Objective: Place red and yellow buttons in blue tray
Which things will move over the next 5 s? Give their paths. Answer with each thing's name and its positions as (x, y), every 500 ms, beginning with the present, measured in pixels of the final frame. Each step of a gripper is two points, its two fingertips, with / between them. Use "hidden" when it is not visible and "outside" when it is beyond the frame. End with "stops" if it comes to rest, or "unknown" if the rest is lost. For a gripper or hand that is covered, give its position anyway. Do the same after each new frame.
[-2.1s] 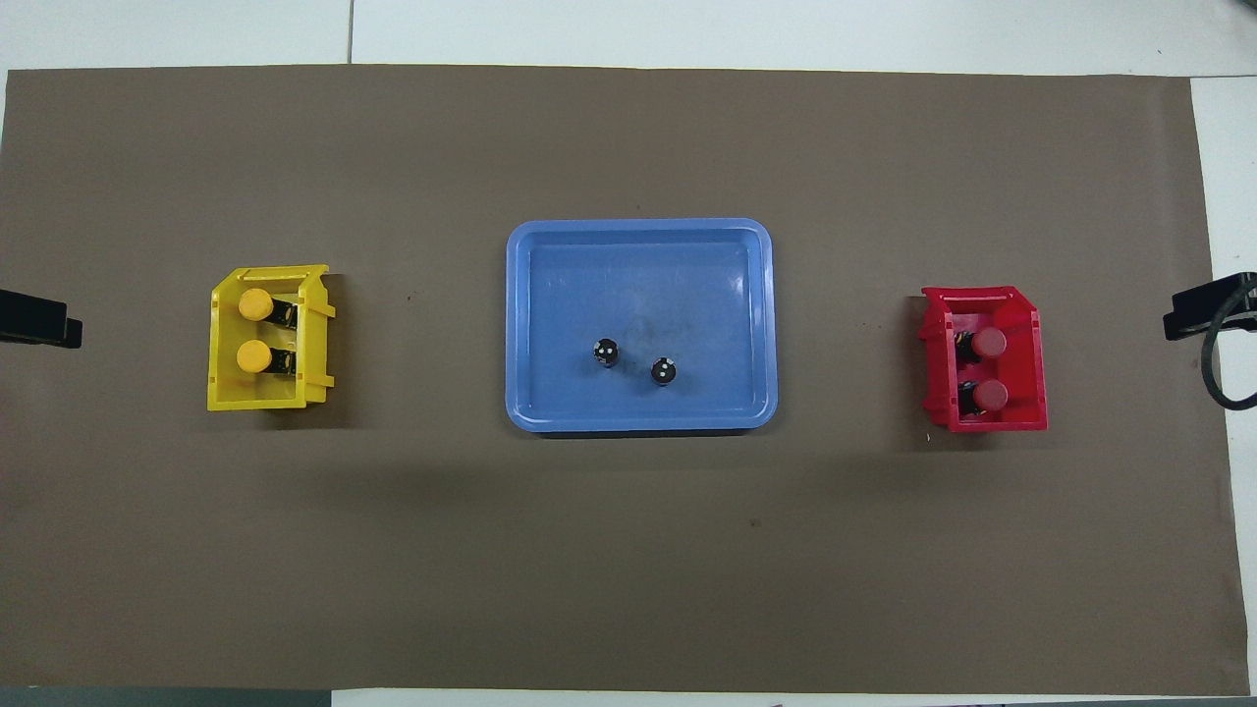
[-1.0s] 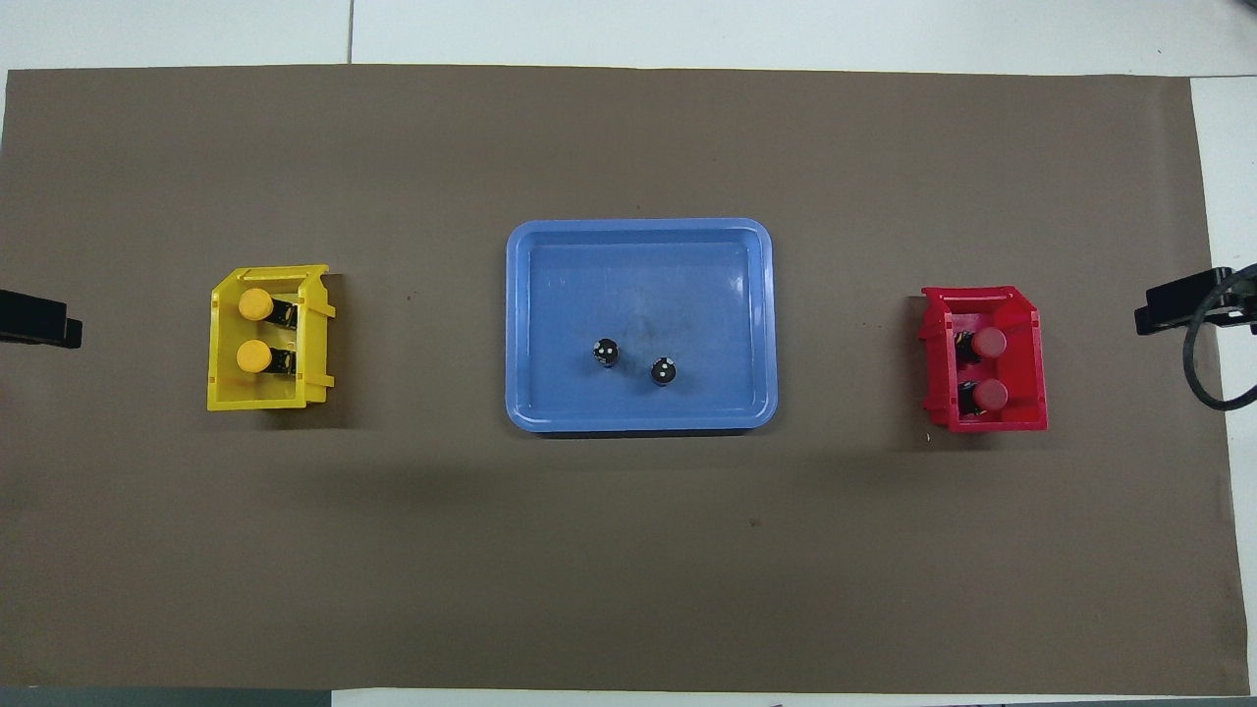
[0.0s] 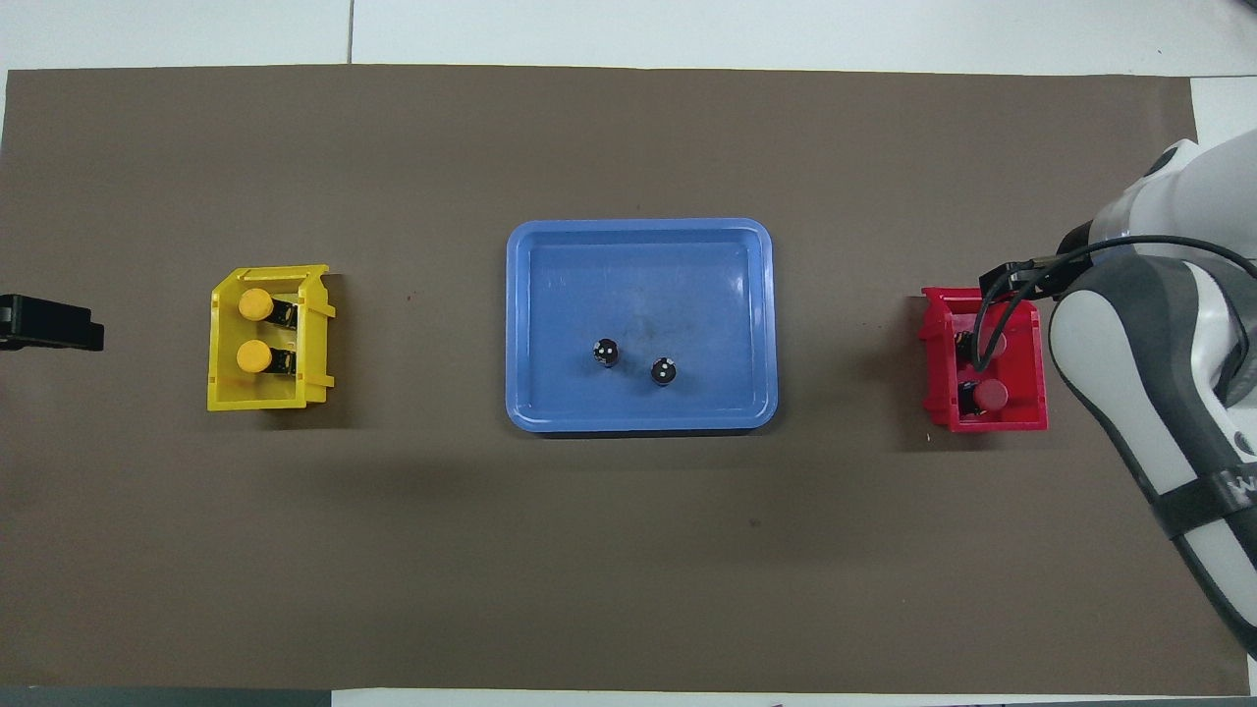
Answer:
yellow push button: (265, 357) (265, 357) (265, 357) (265, 357) (265, 357) (265, 357) (265, 357) (256, 358) (244, 350) (307, 305) (435, 279)
red push button: (982, 344) (982, 344) (982, 344) (982, 344) (982, 344) (983, 333) (988, 295) hidden hidden hidden hidden
robot's left gripper: (86, 336)/outside (168, 342)/(71, 344) (231, 329)/(151, 330) (255, 348)/(193, 350) (266, 355)/(209, 359) (270, 353)/(217, 357) (283, 352)/(241, 356) (273, 349)/(240, 352) (214, 343)/(174, 346) (313, 288)/(274, 295) (448, 262)/(411, 271)
robot's right gripper: (1052, 290)/(988, 296) (1017, 309)/(960, 315) (1007, 318)/(954, 327) (1013, 327)/(963, 338) (1009, 333)/(964, 343) (1001, 331)/(970, 338) (986, 267)/(951, 276) (734, 267)/(699, 269) (683, 248)/(651, 247) (681, 268)/(650, 267) (693, 265)/(636, 265)

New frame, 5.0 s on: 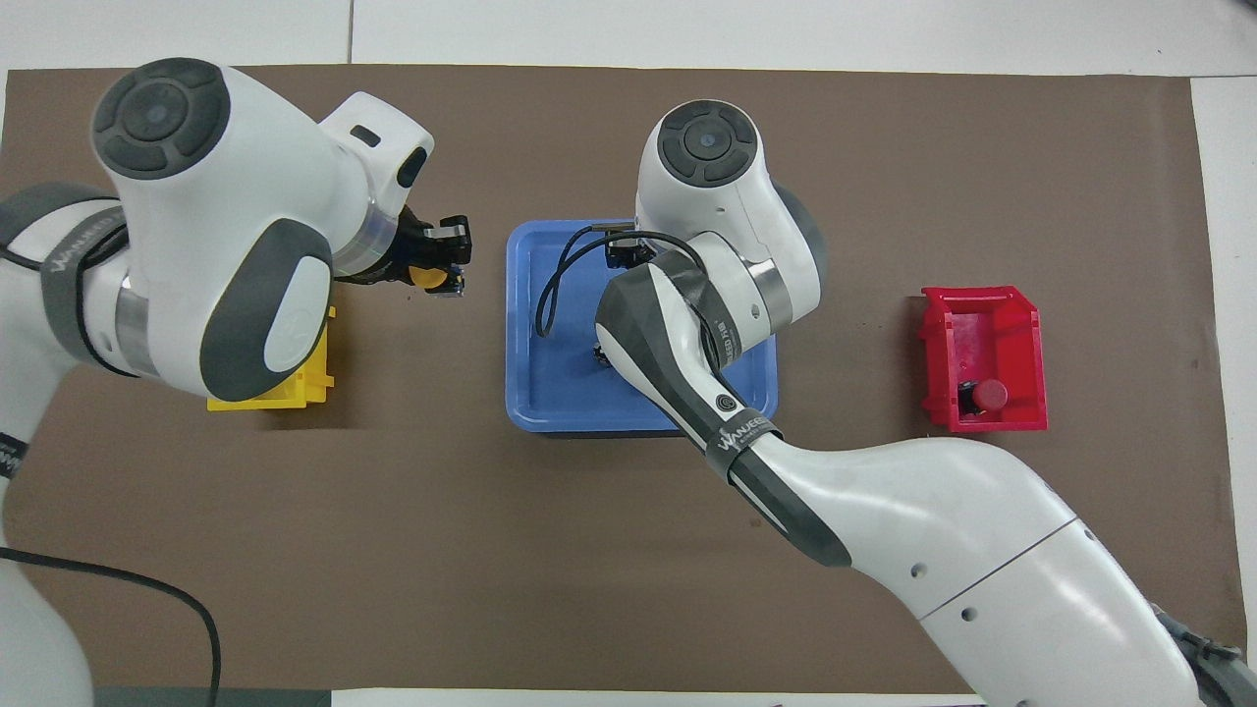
yellow push button: (436, 279) (553, 277) (597, 281) stops
red push button: (984, 397) (984, 397) (984, 397) (984, 397) (984, 397) (984, 397) (984, 397) (985, 392) (976, 343) (862, 273) hidden
robot's left gripper: (449, 262)/(412, 271) (565, 261)/(531, 270) (608, 265)/(577, 274) (609, 263)/(578, 272) (614, 256)/(569, 268) (555, 219)/(479, 238) (321, 239)/(232, 251) (103, 283)/(1, 302) (54, 322)/outside (88, 328)/outside (100, 328)/outside
robot's right gripper: (693, 265)/(636, 265) (853, 243)/(780, 247) (999, 331)/(937, 332) (1012, 360)/(958, 363) (1016, 371)/(964, 376) (1017, 373)/(969, 380) (1010, 381)/(965, 388) (1001, 388)/(970, 393) (1021, 328)/(986, 336) (851, 251)/(815, 253) (735, 231)/(702, 229)

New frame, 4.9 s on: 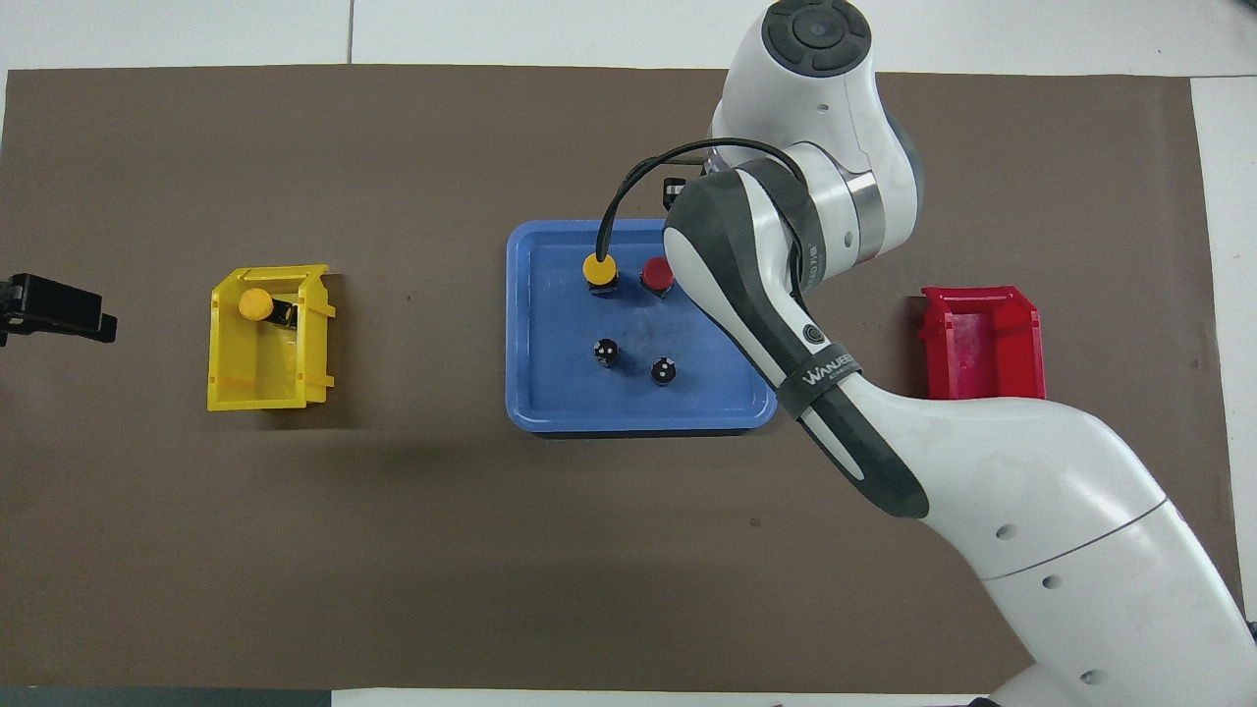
yellow push button: (267, 308) (267, 308) (267, 308) (267, 308) (267, 308) (284, 259) (459, 260) (540, 270) stops
robot's left gripper: (100, 328)/outside (147, 303)/(52, 307) (279, 302)/(207, 304) (265, 309)/(214, 313) (273, 304)/(238, 307) (275, 255)/(238, 259) (475, 248)/(439, 257) (558, 266)/(527, 275) (559, 257)/(527, 267) (558, 240)/(488, 260) (307, 225)/(213, 241)
robot's right gripper: (730, 230)/(698, 228) (744, 254)/(712, 252) (744, 275)/(712, 272) (765, 269)/(698, 263) (904, 229)/(816, 219) (1202, 286)/(1087, 279) outside/(1181, 331) outside/(1190, 336) outside/(1172, 334) outside/(1159, 339) outside/(1169, 338)

